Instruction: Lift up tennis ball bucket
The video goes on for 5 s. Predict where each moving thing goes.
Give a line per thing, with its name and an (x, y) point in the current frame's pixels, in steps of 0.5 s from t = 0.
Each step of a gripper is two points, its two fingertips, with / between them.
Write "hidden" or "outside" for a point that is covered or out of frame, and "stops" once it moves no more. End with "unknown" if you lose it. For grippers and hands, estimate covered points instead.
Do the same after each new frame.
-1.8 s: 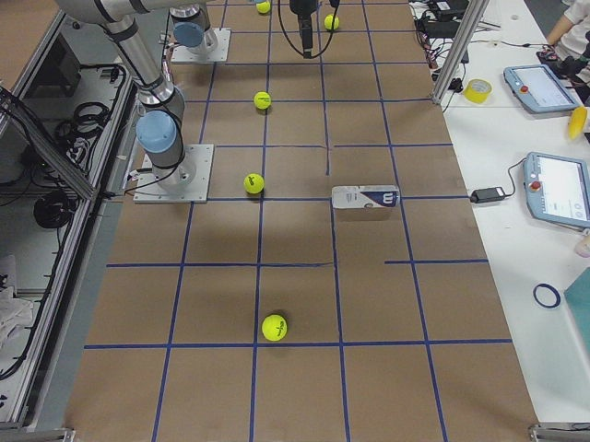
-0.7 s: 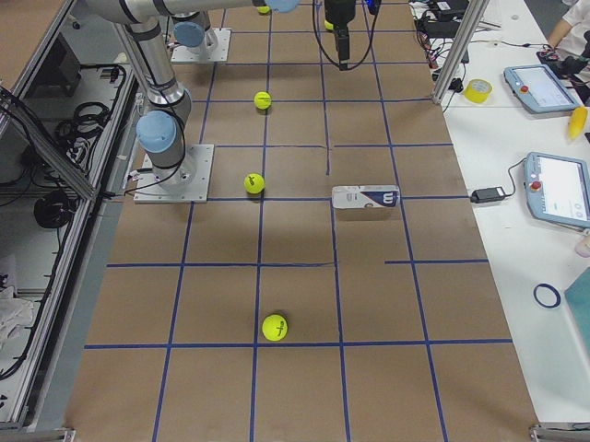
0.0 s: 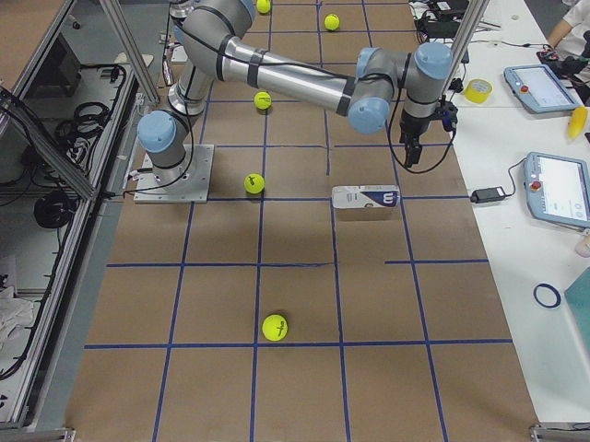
white and blue tennis ball can: (365, 197) (365, 197) (365, 197) (365, 190) (366, 176) (367, 162) (360, 141) (351, 119) (342, 97) (340, 94) (338, 91)
robot's right gripper: (403, 144)/(407, 167) (407, 175)/(411, 198) (400, 183)/(403, 204) (391, 187)/(394, 208) (391, 188)/(394, 207) (395, 162)/(400, 180) (375, 118)/(385, 131) (357, 95)/(370, 105) (347, 81)/(363, 86) (334, 73)/(351, 71) (329, 73)/(345, 69)

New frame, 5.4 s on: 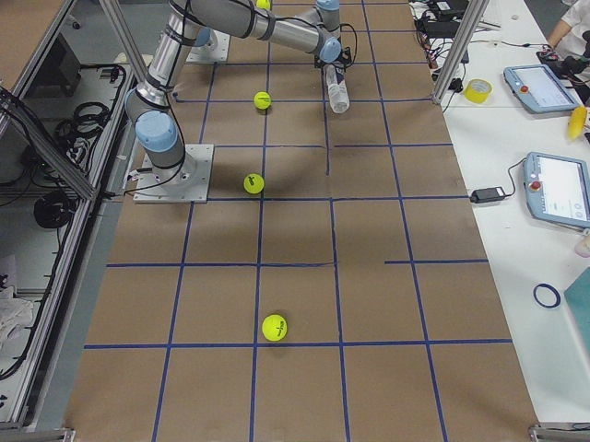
white and blue tennis ball can: (336, 88) (336, 89) (335, 89) (335, 89) (335, 89) (335, 89) (335, 89) (335, 89) (339, 83) (350, 62) (362, 42)
robot's left gripper: outside outside outside outside (345, 13)/(353, 12) (345, 41)/(353, 38) (340, 61)/(348, 58) (335, 72)/(343, 69) (339, 72)/(341, 71) (364, 44)/(365, 44) (374, 22)/(374, 23)
robot's right gripper: (325, 74)/(344, 72) (328, 66)/(348, 64) (329, 46)/(352, 48) (313, 35)/(338, 42) (310, 34)/(333, 45) (313, 33)/(329, 47) (313, 29)/(318, 46) (316, 33)/(315, 51) stops

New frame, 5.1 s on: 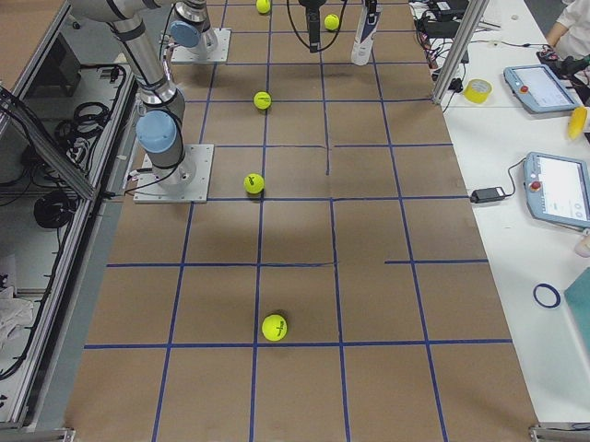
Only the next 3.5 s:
white and blue tennis ball can: (364, 38) (360, 46) (356, 51) stops
robot's left gripper: (372, 22)/(373, 23) (366, 32)/(365, 33) (361, 43)/(361, 44) (361, 41)/(359, 46) (361, 21)/(357, 33) outside outside outside
robot's right gripper: (312, 34)/(314, 52) (315, 40)/(317, 58) (315, 48)/(315, 67) (315, 51)/(316, 69) (317, 54)/(318, 73) (322, 46)/(323, 66) (325, 43)/(326, 63) (325, 50)/(326, 68)

